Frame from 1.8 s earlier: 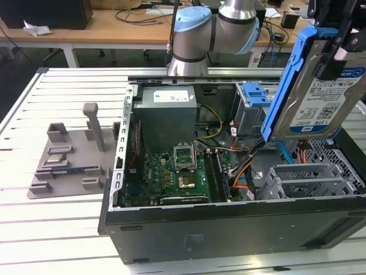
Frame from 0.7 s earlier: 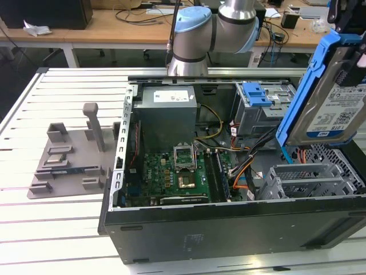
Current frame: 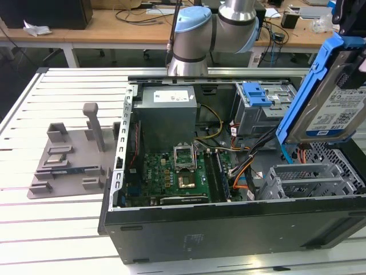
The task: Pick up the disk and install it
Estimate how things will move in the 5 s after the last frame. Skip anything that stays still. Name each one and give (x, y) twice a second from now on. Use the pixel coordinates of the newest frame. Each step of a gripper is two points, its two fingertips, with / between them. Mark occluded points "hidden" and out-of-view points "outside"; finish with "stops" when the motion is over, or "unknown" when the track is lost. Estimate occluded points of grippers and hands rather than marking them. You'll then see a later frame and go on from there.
hard disk in blue caddy: (340, 93) (343, 98) (345, 104) (342, 111) (340, 117) (340, 117) (339, 118) (336, 123) (334, 128) (332, 132) (329, 136)
gripper: (333, 70)/(345, 84) (335, 74)/(346, 88) (337, 81)/(348, 95) (333, 90)/(344, 104) (331, 95)/(341, 110) (331, 95)/(341, 110) (331, 96)/(341, 110) (328, 101)/(337, 115) (326, 107)/(335, 121) (325, 112)/(334, 127) (325, 117)/(334, 131)

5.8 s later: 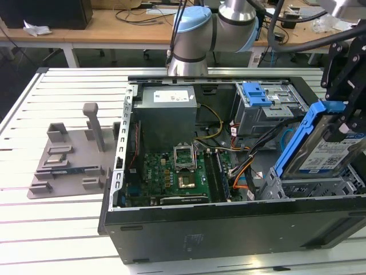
hard disk in blue caddy: (326, 143) (323, 149) (322, 151) (321, 152) (321, 154) (320, 155) (320, 156) (319, 157) (300, 185) stops
gripper: (321, 124)/(330, 138) (317, 129)/(325, 144) (316, 132)/(324, 146) (315, 133)/(323, 147) (315, 134)/(322, 148) (313, 136)/(321, 150) (312, 137)/(320, 151) (312, 137)/(320, 152) (311, 135)/(321, 153) (315, 143)/(316, 146) (316, 144)/(316, 145)

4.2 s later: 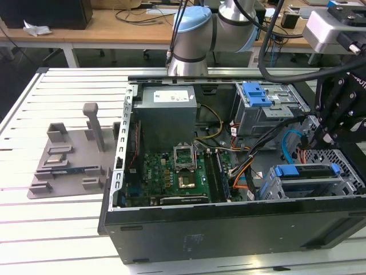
gripper: (313, 140)/(318, 149) (316, 144)/(316, 145) (316, 144)/(316, 145) (316, 144)/(316, 145) (318, 144)/(319, 145) (325, 144)/(325, 145) (331, 145)/(332, 145) (335, 145)/(335, 145) (336, 141)/(336, 141) stops

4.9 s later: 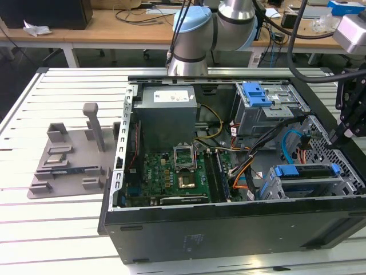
gripper: (336, 141)/(336, 141) (336, 141)/(336, 141) (334, 139)/(335, 139) (331, 134)/(331, 134) (328, 129)/(328, 129) (326, 127)/(326, 127) (324, 125)/(324, 125) (323, 123)/(323, 124) (322, 122)/(322, 122) stops

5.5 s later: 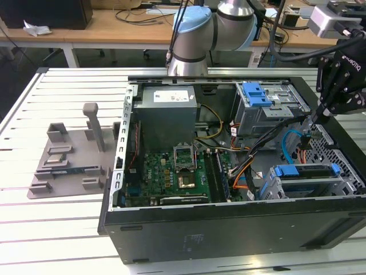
gripper: (317, 121)/(317, 121) (316, 121)/(316, 121) (318, 122)/(318, 123) (319, 124)/(319, 124) (319, 123)/(320, 124) (317, 120)/(322, 128) (314, 123)/(318, 131) (312, 126)/(317, 134) (312, 130)/(317, 137) stops

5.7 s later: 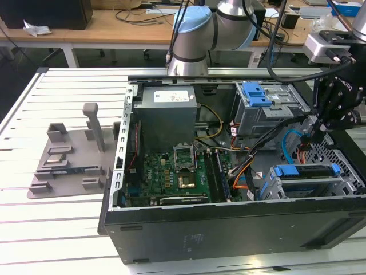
gripper: (315, 135)/(315, 136) (315, 136)/(315, 136) (313, 131)/(318, 139) (314, 129)/(319, 137) (311, 127)/(316, 135) (310, 130)/(315, 138) (311, 132)/(313, 136) (311, 133)/(313, 136) (310, 133)/(312, 136) (305, 133)/(306, 136) (303, 134)/(305, 136)

